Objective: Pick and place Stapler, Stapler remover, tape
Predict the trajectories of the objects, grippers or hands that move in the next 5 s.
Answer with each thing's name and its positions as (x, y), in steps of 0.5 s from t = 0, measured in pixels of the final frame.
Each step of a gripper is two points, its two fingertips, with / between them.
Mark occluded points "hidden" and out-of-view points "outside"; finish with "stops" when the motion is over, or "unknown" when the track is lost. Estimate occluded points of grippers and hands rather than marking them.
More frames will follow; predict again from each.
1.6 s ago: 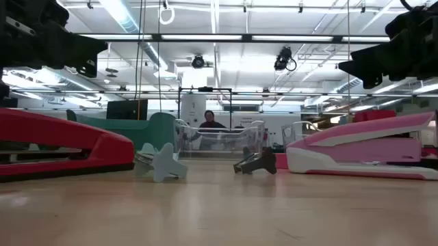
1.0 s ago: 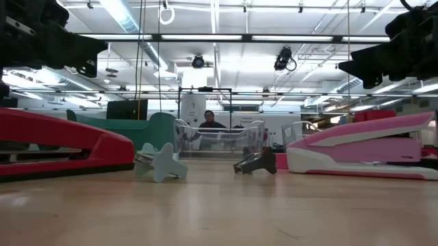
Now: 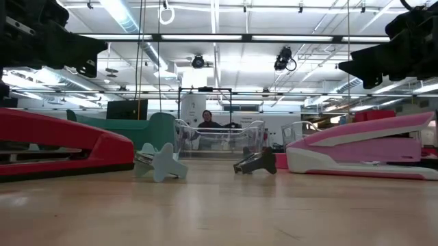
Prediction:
robot's right gripper: (349, 58)/(338, 67) (349, 58)/(338, 67) (349, 58)/(338, 67) (349, 55)/(338, 64) (355, 13)/(344, 27) outside outside/(358, 17) (363, 1)/(357, 21) outside/(358, 16) outside outside

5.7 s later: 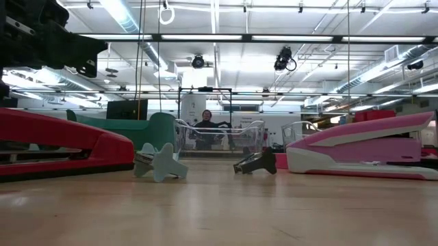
robot's right gripper: outside outside outside outside/(294, 13) (276, 25)/(279, 41) (265, 70)/(275, 81) (267, 120)/(279, 123) (269, 145)/(283, 146) (278, 155)/(292, 157) (278, 163)/(291, 164) (278, 164)/(288, 164)

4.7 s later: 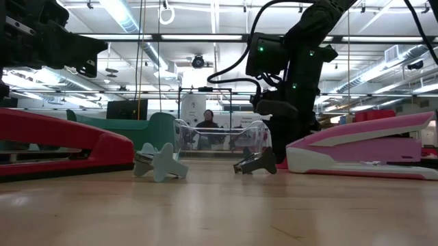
pink tape roll: (293, 161) (293, 161) (293, 161) (292, 154) (289, 128) (283, 87) (285, 82) (287, 85) (302, 95) (317, 99) (323, 102)
robot's right gripper: (277, 164)/(290, 164) (280, 164)/(287, 164) (281, 164)/(285, 164) (282, 163)/(285, 163) (274, 123)/(277, 126) (271, 77)/(273, 81) (273, 73)/(275, 77) (274, 79)/(277, 82) (288, 95)/(292, 96) (303, 102)/(307, 102) (308, 104)/(312, 104)

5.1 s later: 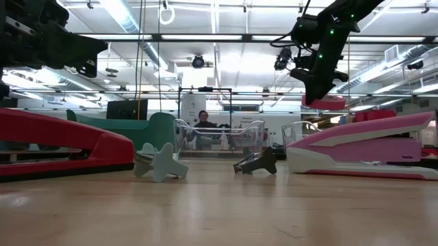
pink tape roll: (324, 102) (324, 115) (324, 127) (324, 127) (323, 130) hidden hidden hidden hidden hidden hidden
robot's right gripper: (307, 105)/(311, 105) (309, 119)/(313, 118) (310, 129)/(313, 129) (310, 129)/(313, 129) (308, 129)/(315, 128) (307, 129)/(316, 128) (305, 127)/(314, 127) (300, 111)/(309, 113) (296, 99)/(303, 103) (317, 98)/(320, 103) (338, 97)/(331, 102)

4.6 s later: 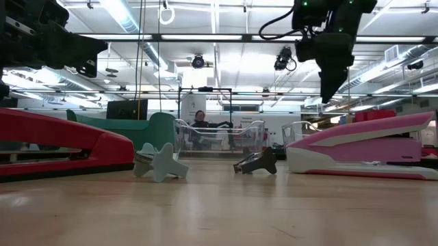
robot's right gripper: (324, 97)/(325, 103) (354, 98)/(338, 101) (376, 95)/(351, 99) (398, 120)/(370, 121) (401, 142)/(373, 140) (398, 152)/(371, 148) (392, 159)/(373, 155) (387, 158)/(378, 156) (389, 160)/(383, 159) (385, 159)/(385, 159) (366, 146)/(366, 146)

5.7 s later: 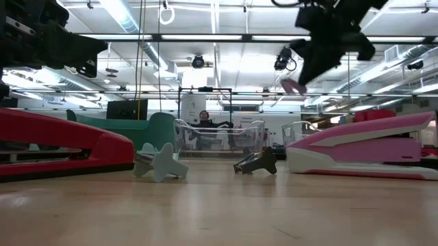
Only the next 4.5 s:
pink staple remover: (293, 86) (269, 41) (256, 10) hidden hidden hidden hidden hidden hidden hidden
robot's left gripper: (104, 46)/(104, 46) (104, 46)/(104, 46) (104, 46)/(104, 46) (105, 46)/(105, 46) (103, 13)/(103, 13) outside outside outside outside outside
robot's right gripper: (300, 84)/(300, 84) (273, 38)/(273, 38) (263, 7)/(263, 7) outside outside outside outside outside outside outside

